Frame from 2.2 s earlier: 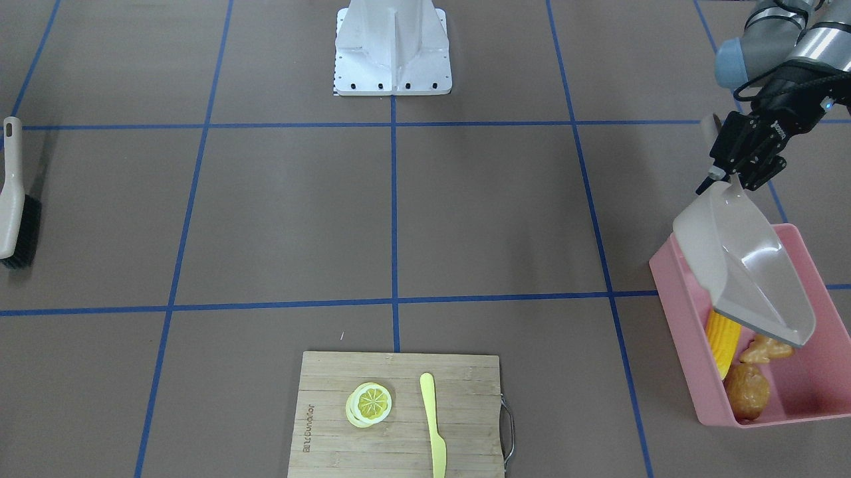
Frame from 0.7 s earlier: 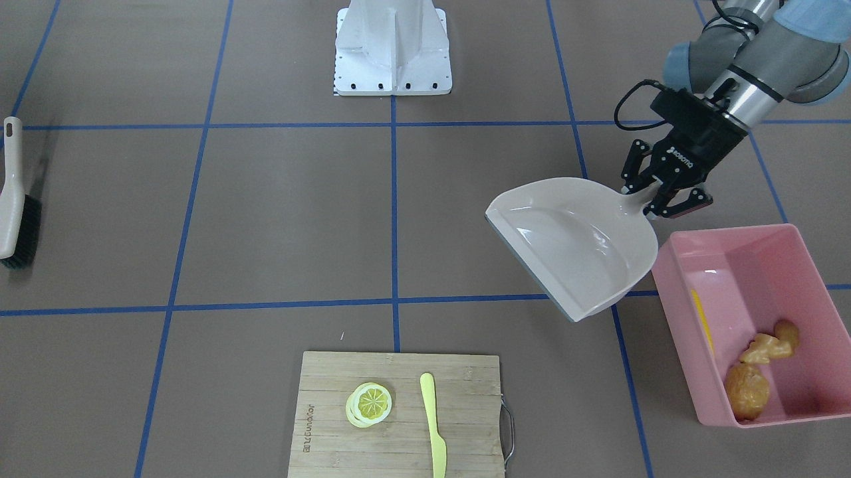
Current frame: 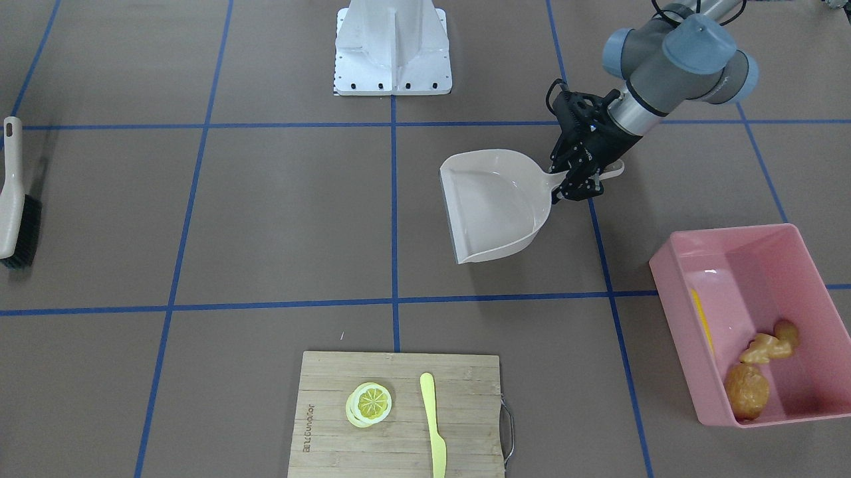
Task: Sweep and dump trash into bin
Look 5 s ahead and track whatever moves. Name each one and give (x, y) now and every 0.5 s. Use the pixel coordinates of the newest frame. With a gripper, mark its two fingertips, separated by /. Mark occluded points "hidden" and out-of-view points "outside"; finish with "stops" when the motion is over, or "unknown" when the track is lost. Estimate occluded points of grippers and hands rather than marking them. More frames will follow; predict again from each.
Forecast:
white dustpan: (503, 202) (486, 182) (480, 184) (480, 198) (478, 210) (469, 208) (464, 208) stops
robot's left gripper: (548, 203)/(543, 189) (530, 188)/(527, 174) (522, 184)/(522, 169) (530, 209)/(528, 194) (523, 215)/(522, 200) (510, 216)/(509, 201) (506, 213)/(504, 198) (506, 213)/(504, 198) (507, 217)/(504, 186) (543, 226)/(532, 185) (634, 269)/(601, 230)

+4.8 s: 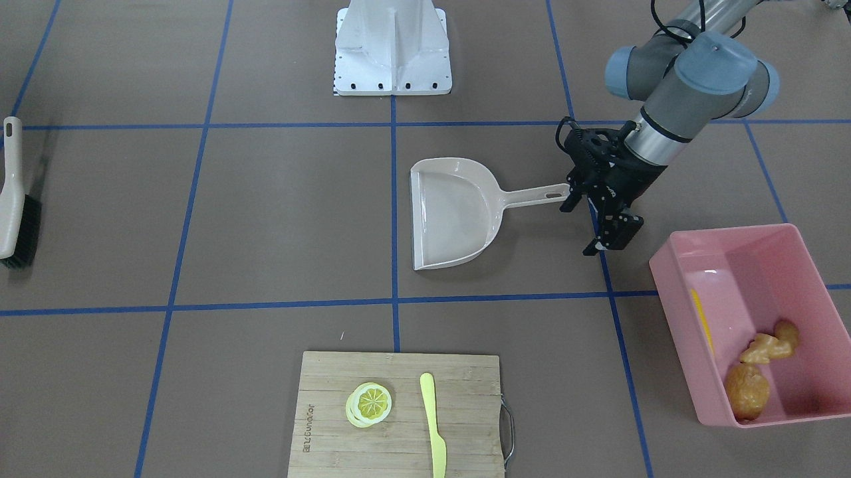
robot's left gripper: (587, 254)/(565, 214) (726, 273)/(676, 239) outside/(802, 216) outside/(849, 193) outside outside outside stops

